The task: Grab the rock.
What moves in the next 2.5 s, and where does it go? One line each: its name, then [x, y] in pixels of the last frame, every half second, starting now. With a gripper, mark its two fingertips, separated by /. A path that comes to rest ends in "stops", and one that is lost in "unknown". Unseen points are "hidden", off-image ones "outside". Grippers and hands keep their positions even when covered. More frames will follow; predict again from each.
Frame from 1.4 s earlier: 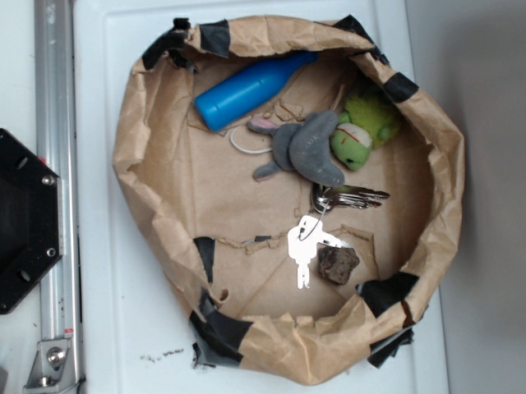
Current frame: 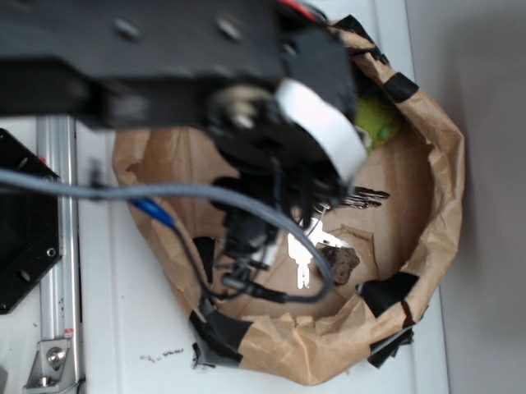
robot's right gripper: [295, 125]/[267, 221] [367, 177]/[320, 254] [359, 211]/[315, 273] [367, 253]/[336, 302] [358, 230]/[336, 283] [328, 140]/[324, 216]

